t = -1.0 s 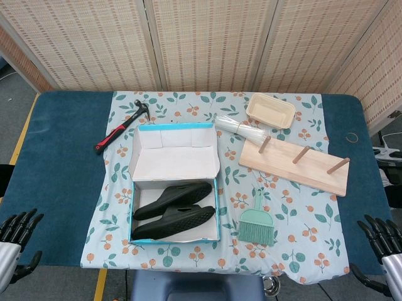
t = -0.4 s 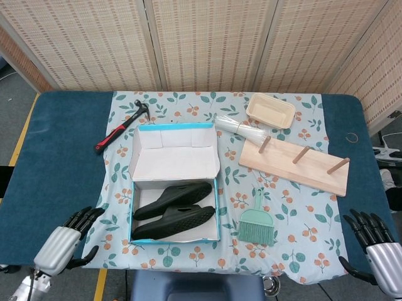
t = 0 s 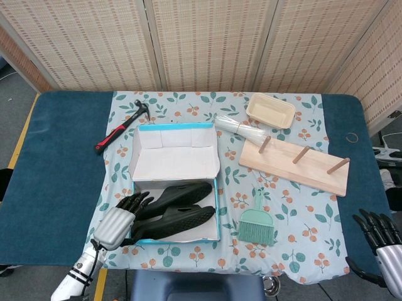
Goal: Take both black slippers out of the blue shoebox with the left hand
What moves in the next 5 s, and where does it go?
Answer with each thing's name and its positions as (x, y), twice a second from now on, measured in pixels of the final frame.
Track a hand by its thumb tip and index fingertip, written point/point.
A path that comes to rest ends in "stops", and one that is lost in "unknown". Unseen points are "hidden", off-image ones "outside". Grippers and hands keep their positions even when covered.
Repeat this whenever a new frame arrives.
black slipper: (173, 199) (173, 199) (174, 200) (176, 199) (181, 191) (144, 162) (72, 153) (75, 174) (70, 164) stops
black slipper: (174, 223) (174, 223) (175, 223) (177, 223) (184, 222) (183, 214) stops
left robot hand: (138, 239)/(153, 198) (145, 225)/(157, 189) (153, 219)/(161, 188) (157, 215)/(160, 198) (157, 209)/(161, 192) (119, 182)/(120, 169) (54, 174)/(54, 160) (65, 195)/(58, 165) (89, 200)/(80, 171) (145, 209)/(145, 172) (163, 217)/(175, 187)
right robot hand: (347, 258)/(353, 216) (350, 257)/(358, 214) (349, 255)/(357, 212) (351, 254)/(359, 211) (350, 255)/(357, 213) (350, 257)/(358, 215) (347, 264)/(352, 222) (347, 263)/(352, 220) (346, 263)/(352, 221) (346, 266)/(351, 223) (349, 269)/(354, 226)

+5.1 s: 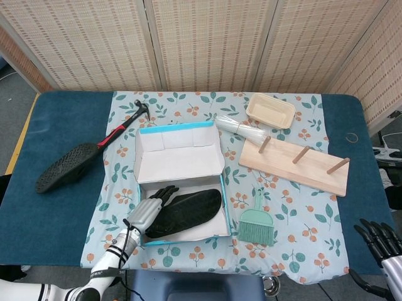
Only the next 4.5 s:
black slipper: (70, 167) (70, 167) (70, 167) (70, 167) (70, 167) (70, 167) (72, 170) (80, 182) (79, 189) (79, 190)
black slipper: (183, 213) (181, 219) (180, 229) (178, 221) (157, 197) (105, 172) (51, 170) (67, 198) (72, 217) (80, 232)
blue shoebox: (182, 183) (181, 187) (182, 195) stops
left robot hand: (165, 218)/(178, 189) (166, 223)/(176, 204) (165, 228)/(177, 215) (163, 220)/(176, 206) (143, 198)/(156, 182) (94, 178)/(104, 158) (44, 183)/(47, 163) (60, 216)/(58, 198) (71, 234)/(59, 204) (77, 253)/(67, 217)
right robot hand: (350, 270)/(354, 226) (350, 270)/(355, 226) (352, 269)/(358, 225) (352, 268)/(358, 224) (351, 268)/(357, 225) (351, 271)/(356, 226) (351, 275)/(355, 230) (351, 278)/(356, 233) (353, 278)/(358, 233) (355, 277)/(362, 232)

